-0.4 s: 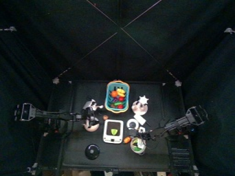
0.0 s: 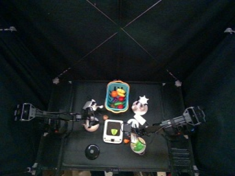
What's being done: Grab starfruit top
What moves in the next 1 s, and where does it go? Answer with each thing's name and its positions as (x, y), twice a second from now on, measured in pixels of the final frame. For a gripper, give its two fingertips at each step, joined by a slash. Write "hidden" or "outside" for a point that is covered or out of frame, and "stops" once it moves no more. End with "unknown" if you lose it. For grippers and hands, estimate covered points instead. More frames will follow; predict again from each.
right gripper: (133, 143)/(136, 142) (122, 141)/(124, 140) (119, 141)/(122, 139)

